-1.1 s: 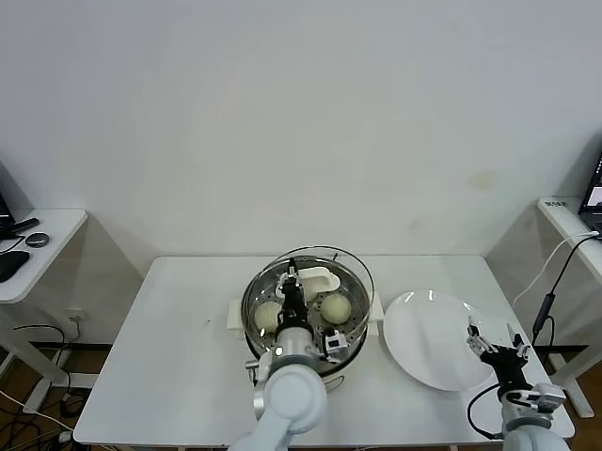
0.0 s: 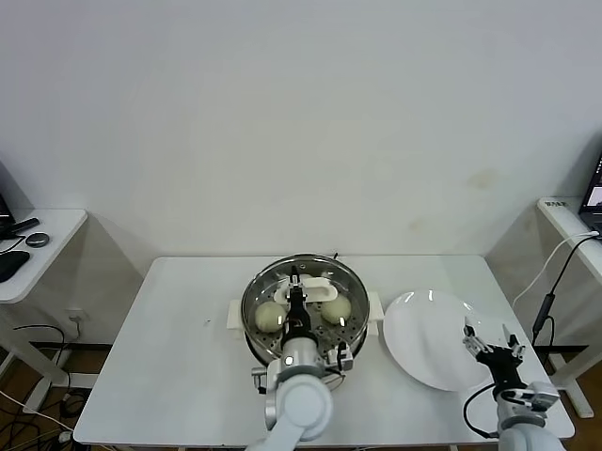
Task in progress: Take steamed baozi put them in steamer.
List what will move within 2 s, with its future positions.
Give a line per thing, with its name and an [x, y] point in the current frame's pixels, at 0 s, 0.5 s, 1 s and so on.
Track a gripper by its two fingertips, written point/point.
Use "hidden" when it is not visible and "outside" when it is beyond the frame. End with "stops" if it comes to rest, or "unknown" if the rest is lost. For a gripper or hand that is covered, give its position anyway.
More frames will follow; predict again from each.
robot's left gripper: [295, 268]/[296, 271] [294, 272]/[294, 276] [296, 270]/[297, 283] [291, 271]/[299, 301] [231, 264]/[253, 294]
robot's right gripper: [509, 325]/[473, 316] [505, 326]/[469, 317] [504, 326]/[468, 317] [503, 330]/[467, 321] [488, 330]/[451, 325]

